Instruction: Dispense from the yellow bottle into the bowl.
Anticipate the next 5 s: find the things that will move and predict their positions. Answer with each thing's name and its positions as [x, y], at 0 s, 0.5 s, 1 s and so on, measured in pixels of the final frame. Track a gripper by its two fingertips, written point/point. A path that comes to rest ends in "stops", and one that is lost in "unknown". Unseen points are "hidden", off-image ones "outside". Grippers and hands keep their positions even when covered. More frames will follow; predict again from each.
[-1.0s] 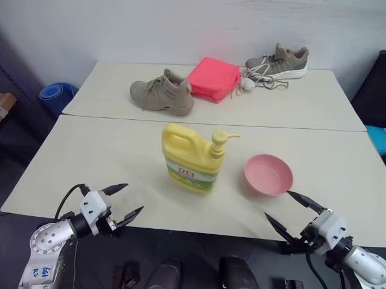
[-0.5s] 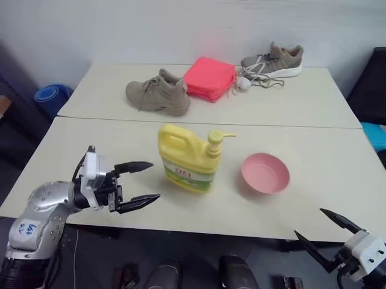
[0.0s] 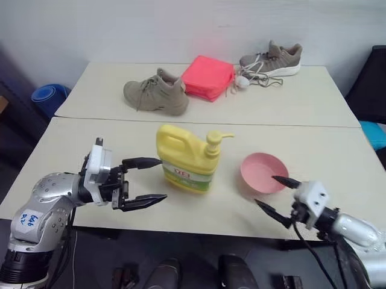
pink bowl: [264, 173] [265, 170] [266, 166] [258, 144] [251, 141] [254, 149] [256, 147] [258, 149] [261, 152] [271, 163] [282, 173]
yellow pump bottle: [188, 160] [189, 159] [190, 158] [191, 158] [191, 158] [191, 158] [194, 158] [196, 159] [198, 160] [196, 159] [193, 158]
left gripper: [163, 161]/[167, 196] [162, 135]/[167, 169] [161, 108]/[167, 143] [211, 116]/[212, 125] [229, 125]/[229, 127] [231, 120]/[231, 122] [234, 131]/[234, 133] [228, 138]/[228, 140] [220, 135]/[220, 137] [182, 154]/[187, 165] [145, 172]/[154, 194]
right gripper: [272, 176]/[254, 199] [266, 179]/[253, 194] [261, 182]/[251, 189] [253, 164]/[246, 172] [247, 160]/[240, 169] [251, 167]/[245, 176] [254, 166]/[247, 176] [254, 167]/[247, 176] [256, 171]/[249, 179] [268, 172]/[259, 189] [280, 174]/[269, 199]

